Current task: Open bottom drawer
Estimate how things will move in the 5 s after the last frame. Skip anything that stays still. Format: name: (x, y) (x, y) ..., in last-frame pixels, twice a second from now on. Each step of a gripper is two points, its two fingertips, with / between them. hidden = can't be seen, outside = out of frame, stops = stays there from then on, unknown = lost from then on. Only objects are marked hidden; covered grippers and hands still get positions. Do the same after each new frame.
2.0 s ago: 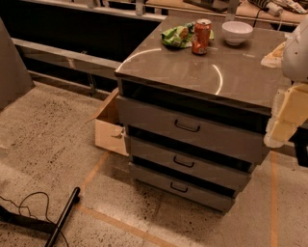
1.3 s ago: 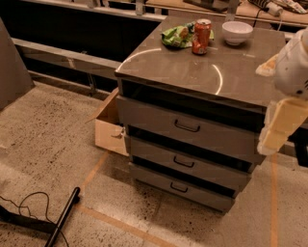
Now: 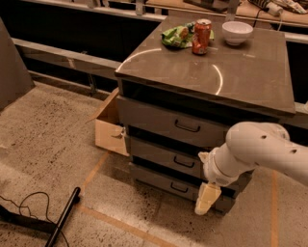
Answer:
robot gripper with yellow fingers: (199, 154)/(199, 212) (202, 154)/(198, 210) (205, 154)/(197, 208) (209, 164)/(198, 212) (213, 173)/(199, 216) (208, 177)/(196, 218) (204, 181)/(193, 221) (203, 182)/(193, 221) (202, 183)/(191, 220) stops

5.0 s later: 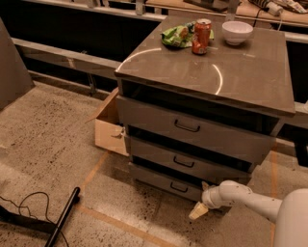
grey drawer with black handle: (181, 184) (181, 184) (181, 184) (181, 184) (181, 184) (178, 190) (174, 200) (172, 203) stops
robot gripper with yellow fingers: (203, 182)/(191, 218) (203, 182)/(190, 215) (203, 181)/(190, 213) (200, 183)/(189, 210) (198, 184)/(190, 204) (192, 194)/(189, 204) (183, 208)/(182, 212) (184, 209)/(184, 212) (186, 207)/(186, 210) stops

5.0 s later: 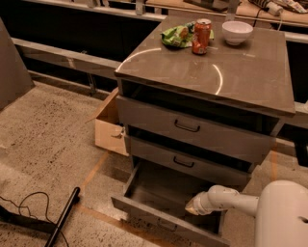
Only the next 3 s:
grey drawer with black handle: (172, 204) (172, 204) (172, 204) (171, 205) (169, 208) (168, 212) (167, 213)
robot gripper with yellow fingers: (186, 206)/(185, 209) (183, 209)/(182, 212) (180, 213)/(180, 215) (177, 217)/(177, 220) (175, 223)/(176, 227) (180, 229)/(180, 233) (192, 225)/(192, 229)

